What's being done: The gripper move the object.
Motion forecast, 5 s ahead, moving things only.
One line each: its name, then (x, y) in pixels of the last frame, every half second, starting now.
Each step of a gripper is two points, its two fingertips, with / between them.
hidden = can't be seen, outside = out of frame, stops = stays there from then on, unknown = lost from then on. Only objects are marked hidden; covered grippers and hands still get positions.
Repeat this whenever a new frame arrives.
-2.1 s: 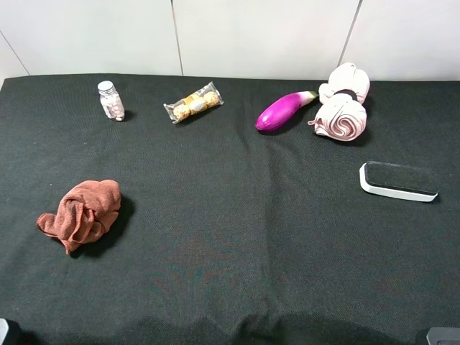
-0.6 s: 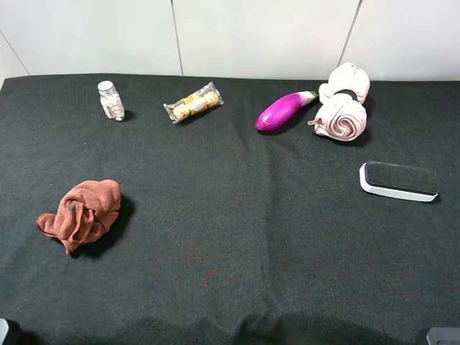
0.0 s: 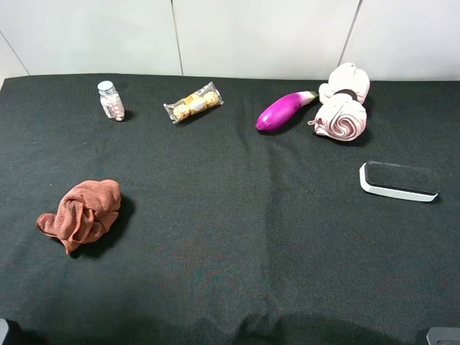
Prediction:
robot gripper: outside outside (97, 69)/(45, 42) (184, 69)/(136, 43) (248, 81)/(206, 55) (275, 100)/(236, 74) (285, 112)/(250, 88) (292, 121)/(259, 99) (291, 121)/(265, 102) (287, 119)/(274, 103) (288, 113)/(274, 98)

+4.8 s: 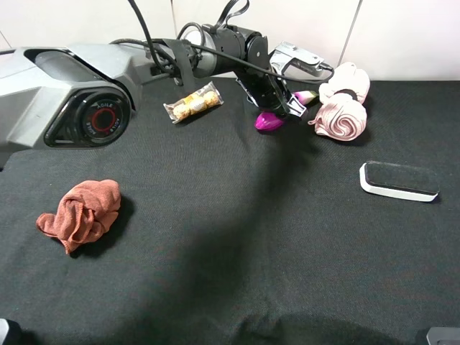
purple eggplant: (284, 110) (282, 99) (280, 87) (276, 77) (286, 52) (281, 43) (242, 66) (194, 98) (159, 130) (154, 164) (145, 190)
robot gripper: (287, 119)/(274, 103) (288, 107)/(274, 92) (288, 95)/(273, 80) (284, 85)/(270, 70) (295, 60)/(281, 44) (292, 52)/(276, 33) (255, 76)/(238, 56) (209, 108)/(191, 87) (176, 142)/(158, 120) (173, 178)/(153, 158) (167, 205)/(147, 186)

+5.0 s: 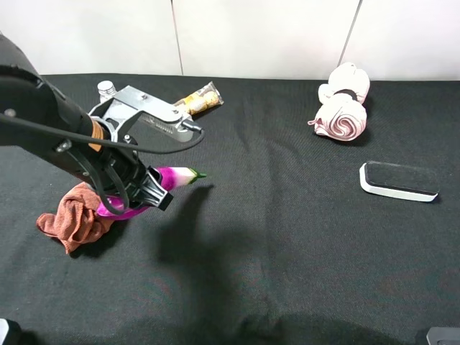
purple eggplant: (144, 192) (139, 209) (139, 222) (145, 223) (148, 224) stops
robot gripper: (166, 207)/(146, 188) (155, 221)/(135, 204) (151, 232)/(131, 217) (156, 233)/(135, 219) (161, 235)/(132, 217) (166, 238)/(124, 212) (169, 229)/(124, 203) (174, 211)/(122, 183) (141, 215)/(76, 177) (53, 211)/(0, 165) outside

